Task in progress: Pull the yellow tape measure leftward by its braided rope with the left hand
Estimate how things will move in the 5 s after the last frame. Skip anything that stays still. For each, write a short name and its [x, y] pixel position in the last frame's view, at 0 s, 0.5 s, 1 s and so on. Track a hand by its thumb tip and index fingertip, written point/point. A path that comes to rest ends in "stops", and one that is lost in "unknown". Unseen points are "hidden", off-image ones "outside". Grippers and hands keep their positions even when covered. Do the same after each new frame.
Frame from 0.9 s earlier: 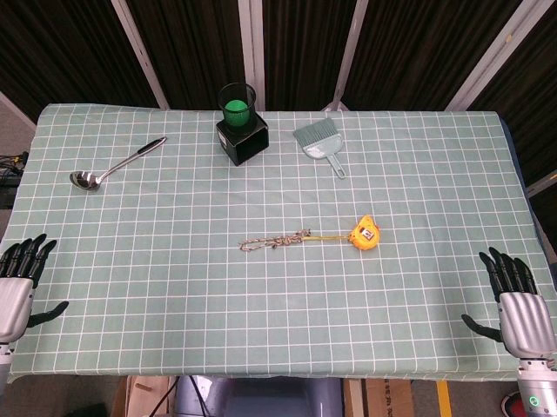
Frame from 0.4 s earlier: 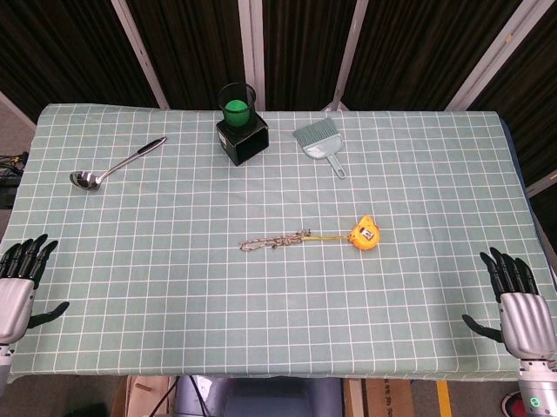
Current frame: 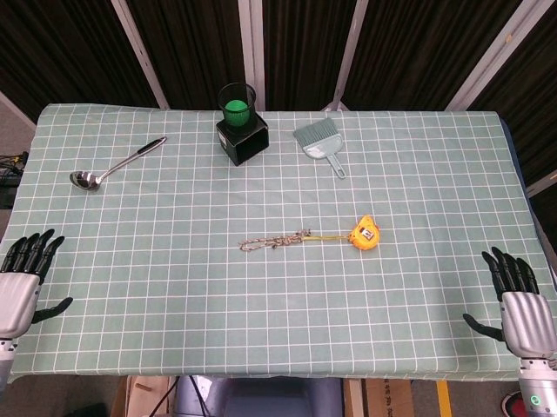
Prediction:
yellow tape measure: [365, 234] [365, 234] [365, 234] [365, 234] [365, 234] [365, 234] [365, 234] [365, 234] [365, 234] [357, 234] [324, 236]
braided rope: [275, 241] [275, 241] [275, 241] [275, 241] [275, 241] [275, 241] [275, 241] [275, 241] [275, 241] [268, 238] [234, 234]
left robot hand: [72, 299]/[64, 237] [111, 268]/[123, 218] [177, 254]/[190, 226] [224, 251]/[231, 238] [232, 250]/[237, 241] [240, 250]/[243, 244] [242, 249]/[244, 245] [242, 248]/[244, 246] [242, 248]/[244, 246] [231, 242]/[233, 239] [195, 235]/[197, 232]

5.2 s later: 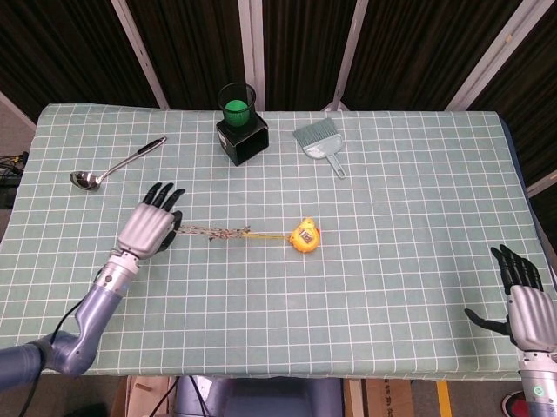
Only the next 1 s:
yellow tape measure: [305, 236] [235, 240] [178, 244]
braided rope: [213, 232] [139, 233] [74, 238]
left robot hand: [174, 232]/[176, 229] [97, 231]/[97, 228] [27, 236]/[28, 233]

